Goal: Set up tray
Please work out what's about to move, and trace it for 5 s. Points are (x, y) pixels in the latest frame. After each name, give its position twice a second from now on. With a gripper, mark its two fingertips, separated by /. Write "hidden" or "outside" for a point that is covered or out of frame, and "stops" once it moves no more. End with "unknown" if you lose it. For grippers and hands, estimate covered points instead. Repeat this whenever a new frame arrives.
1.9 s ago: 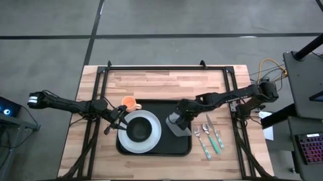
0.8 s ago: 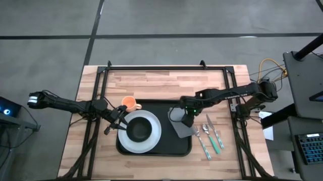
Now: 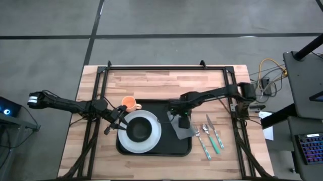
gray cloth napkin: (181, 122) (179, 121) (178, 120) (178, 120) (178, 120) (178, 119) (178, 119) (178, 119) (175, 119) (174, 122) (175, 125)
robot's right gripper: (181, 121)/(181, 115) (177, 119)/(178, 114) (175, 114)/(176, 109) (178, 131)/(178, 124) (184, 138)/(182, 132) (186, 139)/(184, 133) (186, 136)/(184, 132) (184, 134)/(184, 132) (179, 133)/(179, 133) (176, 137)/(176, 137) (180, 143)/(180, 140)

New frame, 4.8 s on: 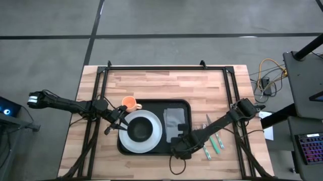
robot's right gripper: (179, 140)/(179, 140) (180, 145)/(180, 139) (176, 147)/(175, 140) (172, 142)/(172, 136) (179, 140)/(178, 135) (174, 142)/(174, 137) (173, 139)/(173, 135) (175, 131)/(175, 125) (180, 132)/(180, 126) (177, 132)/(177, 126) (186, 135)/(187, 129)

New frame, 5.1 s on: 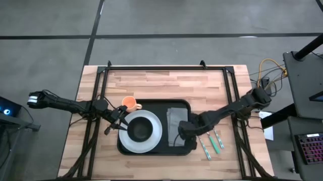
fork with teal patterned handle: (202, 143) (202, 143) (202, 143) (202, 143) (202, 143) (202, 143) (201, 144) (201, 144) (199, 142) (197, 140) (186, 131)
black tray: (155, 127) (155, 127) (155, 127) (155, 127) (155, 127) (154, 127) (152, 128) (149, 128) stops
robot's right gripper: (187, 137)/(188, 132) (192, 141)/(194, 136) (200, 143)/(204, 140) (199, 149)/(203, 146) (200, 149)/(204, 146) (200, 150)/(203, 148) (202, 149)/(202, 149) (202, 148)/(203, 148) (204, 147)/(205, 147) (196, 145)/(196, 144) (186, 135)/(186, 135)

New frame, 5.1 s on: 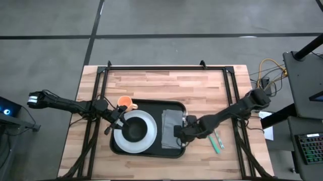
fork with teal patterned handle: (184, 129) (172, 125) (167, 129) stops
robot's right gripper: (183, 134)/(184, 134) (171, 130)/(171, 130) (166, 133)/(166, 133) (166, 133)/(166, 133) (165, 133)/(168, 133) (165, 132)/(168, 132) (169, 129)/(172, 129) (185, 129)/(189, 128) (199, 127)/(204, 125) (209, 132)/(213, 130) (213, 133)/(217, 131)

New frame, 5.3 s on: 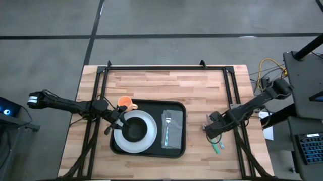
knife with teal patterned handle: (215, 131) (215, 131) (215, 131) (215, 131) (215, 131) (214, 132) (214, 132) (217, 129) (214, 126) (205, 126) (194, 128)
robot's right gripper: (216, 132)/(219, 130) (217, 132)/(221, 130) (216, 134)/(220, 133) (214, 136)/(217, 134) (214, 136)/(217, 134) (215, 136)/(216, 135) (216, 135)/(216, 135) (218, 133)/(218, 133) (215, 132)/(215, 132) (205, 131)/(205, 131) (194, 132)/(194, 132)

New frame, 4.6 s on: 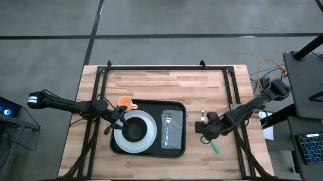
knife with teal patterned handle: (203, 127) (192, 128) (185, 127) (178, 126) (174, 125) (176, 127) (177, 127) stops
robot's right gripper: (203, 131)/(204, 131) (191, 132)/(191, 132) (179, 129)/(179, 129) (172, 129)/(173, 129) (173, 129)/(173, 129) (175, 130)/(175, 130) (174, 132)/(174, 132) (177, 132)/(177, 132) (177, 132)/(178, 132) (176, 131)/(179, 132) (178, 130)/(182, 131)

